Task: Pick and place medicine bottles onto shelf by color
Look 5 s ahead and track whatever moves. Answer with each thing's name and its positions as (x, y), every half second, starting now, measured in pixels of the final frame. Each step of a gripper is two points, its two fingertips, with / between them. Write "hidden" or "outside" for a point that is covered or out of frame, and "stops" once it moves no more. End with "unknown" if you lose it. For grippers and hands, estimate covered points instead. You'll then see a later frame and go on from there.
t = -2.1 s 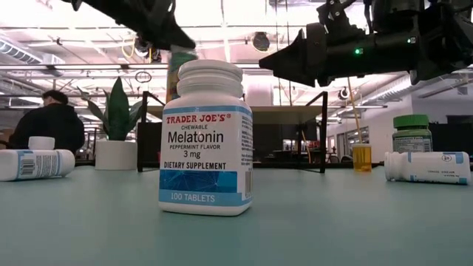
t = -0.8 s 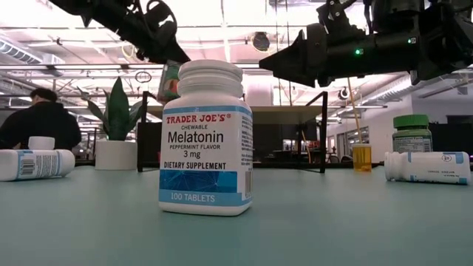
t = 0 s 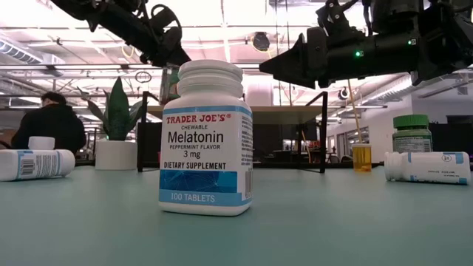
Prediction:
green caffeine bottle: (412, 145) (412, 145) (412, 145) (412, 145) (412, 145) (412, 145) (412, 145) (412, 145) (403, 145) (394, 145) (382, 145)
white bottle with blue-striped label: (428, 168) (428, 168) (428, 168) (428, 168) (428, 168) (428, 168) (428, 168) (428, 168) (415, 167) (403, 167) (392, 167)
robot's left gripper: (186, 69)/(196, 67) (184, 63)/(196, 59) (160, 48)/(168, 44) (154, 80)/(161, 79) (163, 87)/(171, 88) (159, 87)/(167, 88) (169, 64)/(172, 55) (204, 71)/(206, 65) (205, 79)/(208, 74) stops
robot's right gripper: (262, 70)/(274, 77) (262, 71)/(274, 78) (262, 74)/(275, 81) (262, 72)/(275, 81) (262, 73)/(275, 81) (262, 74)/(275, 81) (306, 41)/(309, 57) (441, 97)/(430, 109) (442, 148)/(439, 149) (407, 138)/(411, 136) (383, 143)/(384, 143)

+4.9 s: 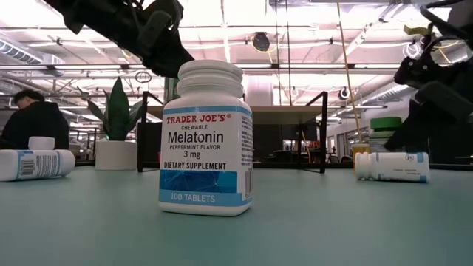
green caffeine bottle: (387, 146) (336, 93) (282, 83) (261, 86) (259, 86) (248, 41) (247, 26) (248, 23) (252, 39) (256, 54) (258, 56)
robot's left gripper: (205, 79)/(208, 74) (231, 58)/(235, 51) (267, 59)/(276, 54) (267, 64)/(277, 58) (267, 66)/(275, 62) (261, 18)/outside outside (268, 4)/outside (267, 36)/(270, 23) (264, 40)/(270, 27) (263, 38)/(270, 27)
robot's right gripper: (388, 145)/(390, 144) (332, 81)/(333, 86) (279, 84)/(285, 88) (256, 88)/(264, 90) (253, 84)/(263, 89) (271, 73)/(265, 87) outside/(245, 32) (255, 38)/(244, 62) (256, 67)/(266, 70) (252, 60)/(264, 66) (248, 52)/(262, 61)

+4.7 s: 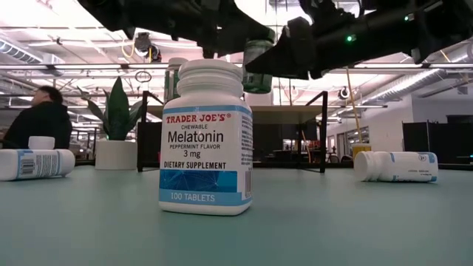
green caffeine bottle: (258, 61) (258, 53) (258, 46) (253, 44) (250, 46) (251, 48) (253, 47) (265, 40) (304, 15) (289, 31) (279, 51)
robot's left gripper: (262, 44)/(269, 34) (265, 30)/(271, 18) (264, 32)/(270, 20) (263, 32)/(270, 19) (262, 32)/(269, 19) (261, 37)/(269, 24) (262, 34)/(270, 20) (267, 29)/(271, 12) outside (288, 11)/outside (286, 26)/outside
robot's right gripper: (249, 69)/(263, 73) (246, 36)/(260, 49) (248, 49)/(263, 59) (247, 49)/(260, 62) (245, 64)/(261, 74) (242, 52)/(259, 69) (238, 54)/(246, 66) (256, 45)/(253, 61) (317, 1)/(284, 27) (304, 33)/(273, 56) (286, 61)/(264, 78)

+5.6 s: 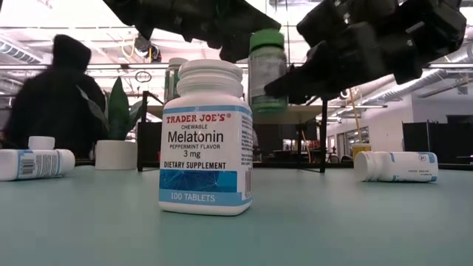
green caffeine bottle: (268, 71) (278, 57) (281, 55) (280, 51) (279, 47) (279, 47) (281, 45) (282, 49) (285, 65) (283, 68) (276, 66)
robot's left gripper: (280, 46)/(280, 27) (284, 27)/(274, 9) (281, 26)/(268, 5) (284, 32)/(263, 6) (288, 38)/(274, 19) (288, 37)/(275, 20) (290, 36)/(278, 19) (292, 38)/(282, 22) (289, 57)/(290, 48) (284, 57)/(291, 49) (272, 57)/(285, 47)
robot's right gripper: (268, 91)/(259, 97) (281, 72)/(264, 86) (284, 70)/(265, 84) (282, 64)/(263, 78) (281, 63)/(263, 77) (281, 62)/(262, 77) (282, 61)/(261, 77) (272, 67)/(255, 81) (271, 71)/(265, 83) (279, 67)/(279, 79) (278, 77)/(286, 85)

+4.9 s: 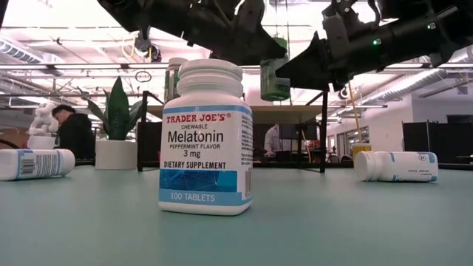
green caffeine bottle: (275, 69) (277, 62) (280, 47) (284, 25) (287, 27) (282, 28) (256, 23) (237, 37) (236, 77) hidden hidden
robot's left gripper: (272, 60)/(284, 52) (274, 53)/(287, 42) (278, 52)/(291, 40) (293, 17)/outside (294, 6)/outside (293, 10)/outside (258, 7)/outside (231, 18)/(236, 12) (238, 61)/(243, 59) (230, 79)/(235, 78) (228, 82)/(232, 81)
robot's right gripper: (278, 75)/(286, 84) (271, 74)/(281, 82) (272, 71)/(274, 80) (293, 31)/(276, 51) (298, 40)/(278, 59) (298, 46)/(277, 62) (286, 40)/(282, 59) (304, 39)/(300, 59) stops

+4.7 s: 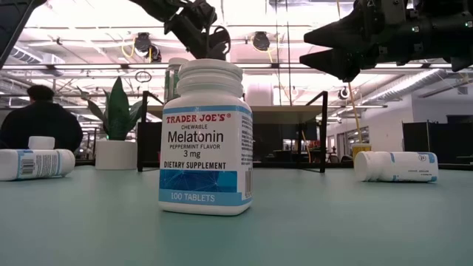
robot's left gripper: (229, 81)/(233, 80) (225, 83)/(231, 82) (225, 76)/(230, 76) (221, 67)/(225, 66) (228, 66)/(233, 65) (223, 81)/(227, 80) (226, 80)/(230, 78) (225, 78)/(229, 79) (226, 81)/(227, 81) (225, 86)/(225, 86) (221, 87)/(221, 87)
robot's right gripper: (304, 40)/(300, 60) (304, 40)/(300, 60) (304, 40)/(300, 60) (304, 40)/(300, 60) (299, 45)/(298, 63) stops

